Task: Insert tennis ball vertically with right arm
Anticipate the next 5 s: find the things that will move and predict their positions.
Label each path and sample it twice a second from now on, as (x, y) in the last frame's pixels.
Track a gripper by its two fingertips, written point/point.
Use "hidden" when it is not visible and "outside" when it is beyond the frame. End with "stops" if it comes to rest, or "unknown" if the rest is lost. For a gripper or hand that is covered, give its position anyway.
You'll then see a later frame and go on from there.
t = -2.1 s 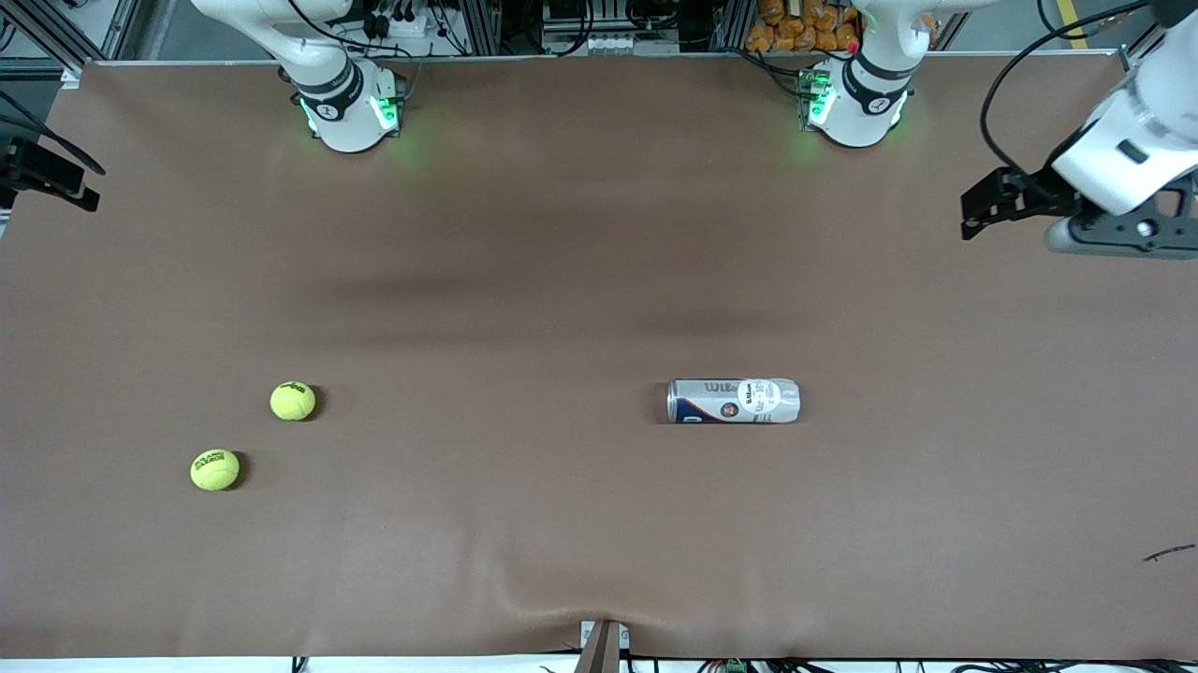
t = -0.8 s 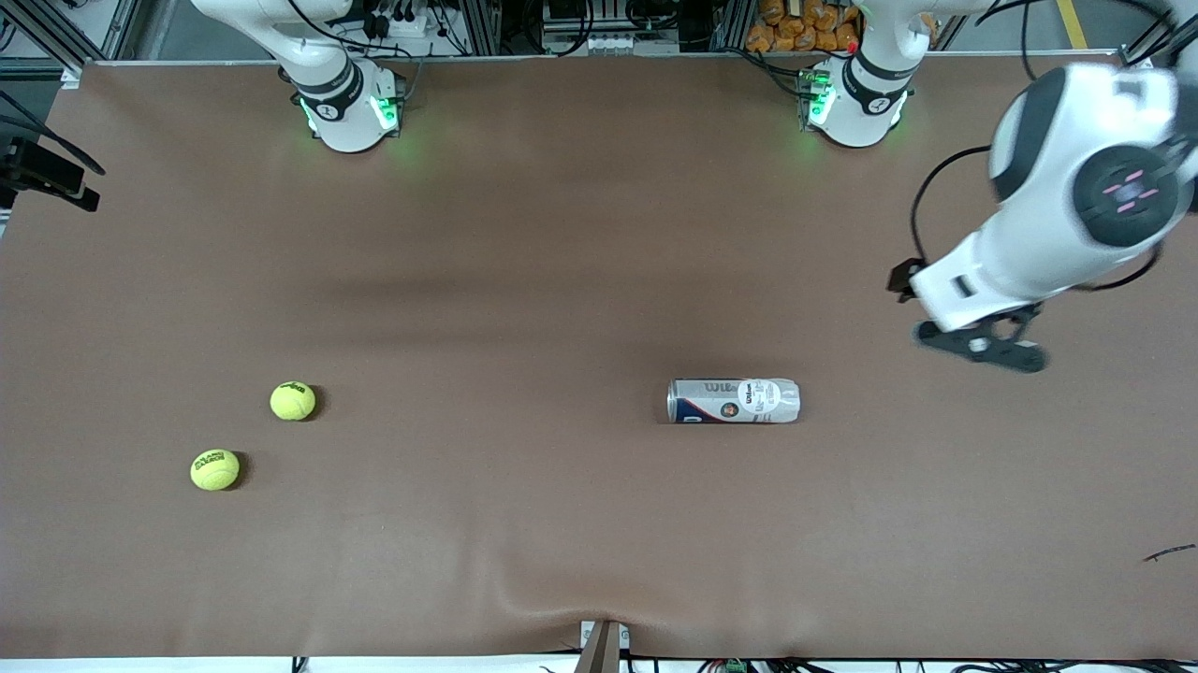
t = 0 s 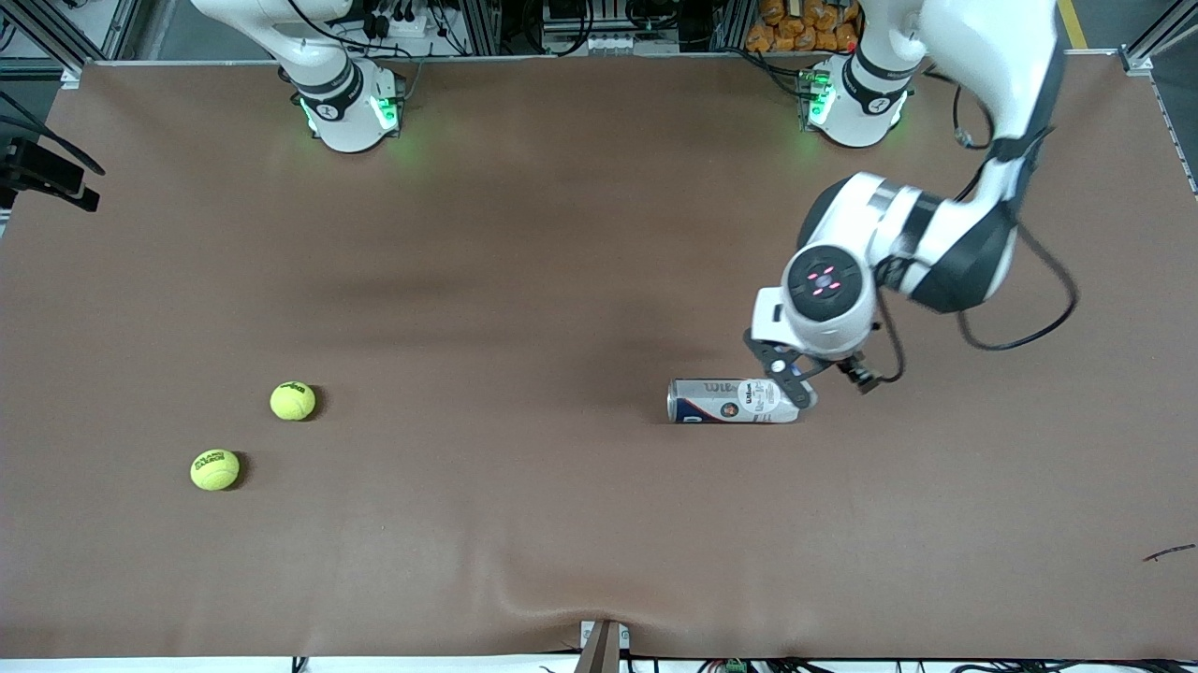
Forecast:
white tennis ball can: (734, 400) (734, 400) (734, 400) (734, 400) (734, 400) (734, 400) (734, 402) (668, 396) (600, 390) (554, 385) (530, 380)
robot's left gripper: (814, 329)/(853, 375) (764, 345)/(780, 395) (753, 365)/(761, 416) (750, 366)/(756, 416) (758, 373)/(762, 421) (754, 372)/(763, 419) (758, 385)/(763, 423) (732, 385)/(735, 420) (634, 378)/(643, 411) (550, 386)/(571, 416) (496, 373)/(521, 406)
robot's right gripper: (18, 202)/(96, 204) (17, 202)/(95, 204) (17, 202)/(95, 204) (17, 202)/(95, 205) (17, 203)/(95, 205) (29, 216)/(105, 218) (98, 268)/(167, 266) (120, 284)/(185, 283) (164, 299)/(224, 299) (186, 337)/(242, 334) (241, 390)/(293, 384)

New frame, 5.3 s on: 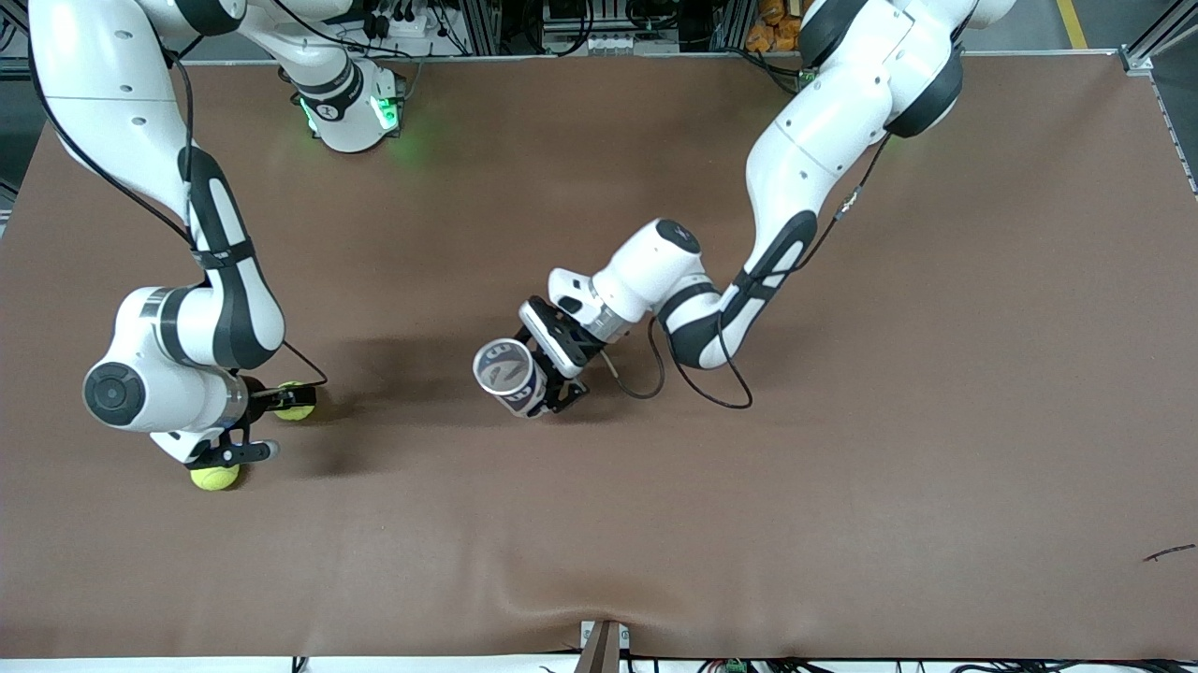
white tennis ball can: (515, 378) (528, 386) (531, 387) (539, 384) stops
yellow tennis ball: (292, 400) (292, 400) (295, 400) (288, 400) (332, 402) (407, 389) (475, 374) (513, 369) (534, 367) stops
robot's left gripper: (505, 381)/(528, 414) (520, 388)/(543, 419) (525, 387)/(547, 418) stops
robot's right gripper: (258, 406)/(308, 399) (268, 399)/(316, 392) (276, 397)/(309, 392) (267, 401)/(301, 394) (313, 399)/(346, 390) (402, 383)/(437, 383) (461, 360)/(496, 368) (514, 350)/(549, 361) (516, 353)/(551, 364) (493, 351)/(543, 368) (404, 375)/(455, 388)

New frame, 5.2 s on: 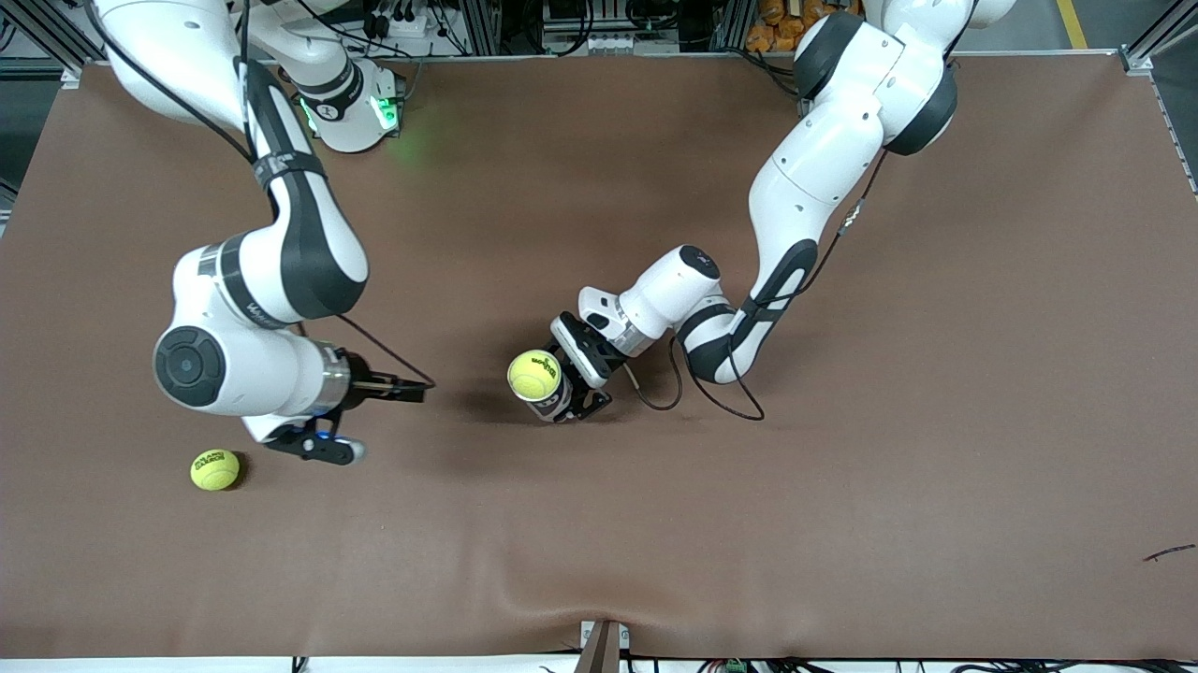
yellow tennis ball: (215, 469) (215, 469) (215, 469) (215, 469) (215, 469) (215, 469) (222, 469) (231, 469) (261, 459) (358, 419) (443, 380)
robot's right gripper: (362, 381)/(416, 390) (257, 409)/(313, 403) (184, 436)/(236, 412) (183, 466)/(226, 430) (181, 477)/(223, 439) (176, 490)/(221, 452) (189, 490)/(229, 457) (200, 485)/(230, 461) (233, 477)/(262, 454) (336, 430)/(368, 418) (431, 380)/(465, 383)

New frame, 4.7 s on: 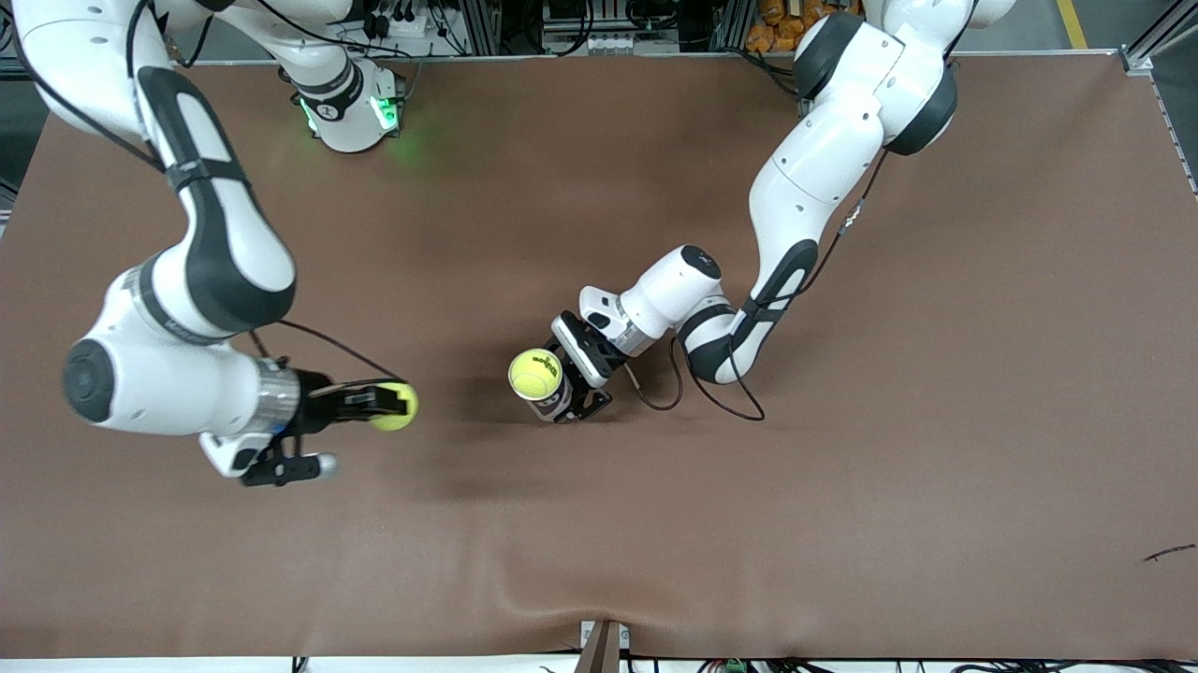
yellow tennis ball: (391, 406) (462, 370) (509, 352) (532, 356) (533, 367) (535, 375) (541, 381) stops
robot's left gripper: (532, 385)/(554, 419) (531, 384)/(553, 418) (531, 385)/(554, 419) (531, 384)/(554, 419) (532, 385)/(554, 419) (531, 384)/(554, 419) (531, 382)/(555, 420) (541, 381)/(568, 422) (564, 369)/(588, 409) (613, 405)/(645, 444) (661, 452)/(706, 483)
robot's right gripper: (371, 414)/(404, 408) (454, 366)/(488, 372) (490, 349)/(524, 358) (513, 355)/(546, 366) (506, 369)/(539, 380) (509, 366)/(546, 377) (501, 364)/(551, 380) (488, 374)/(539, 388) (426, 393)/(479, 396) (311, 413)/(362, 405) (299, 389)/(352, 379)

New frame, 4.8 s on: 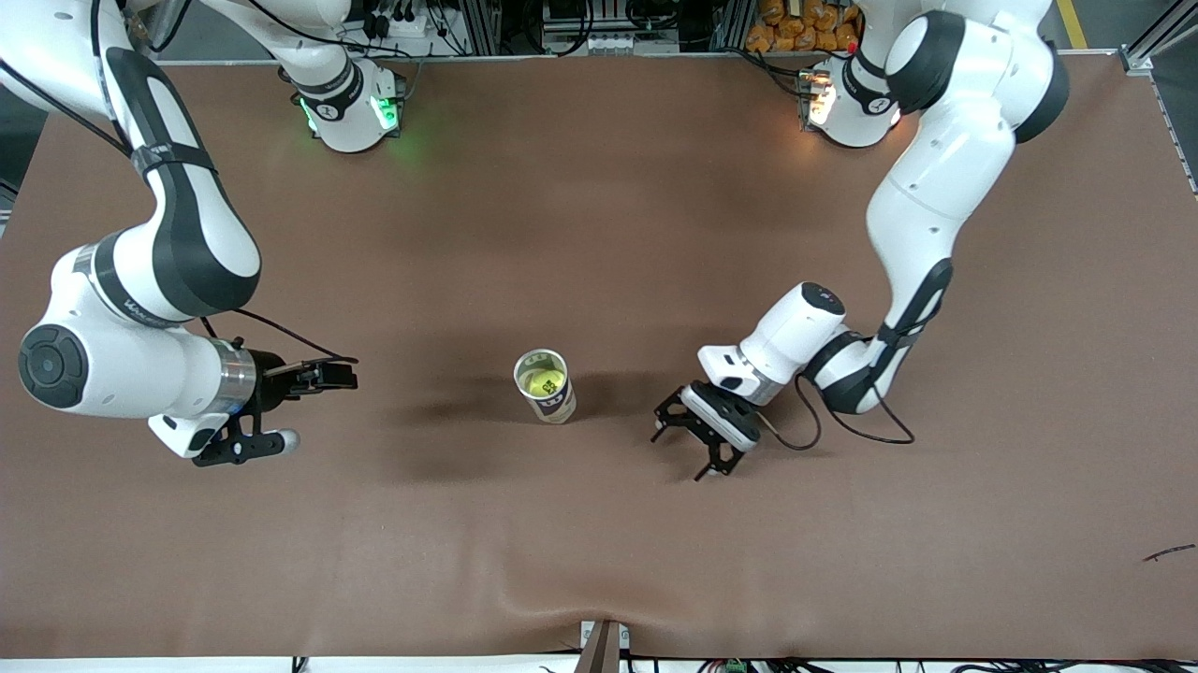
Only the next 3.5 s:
robot's left gripper: (653, 442)/(694, 477) (679, 450)/(730, 474) (764, 407)/(826, 424) (825, 364)/(894, 377) (910, 333)/(985, 335) (987, 265)/(1068, 257) (1004, 213)/(1083, 206) (1009, 207)/(1088, 200)
robot's right gripper: (300, 393)/(353, 382) (274, 391)/(327, 379) (192, 339)/(257, 326) (121, 313)/(190, 309) (60, 235)/(134, 233) (47, 221)/(123, 221) (27, 223)/(105, 226) (27, 220)/(104, 225)

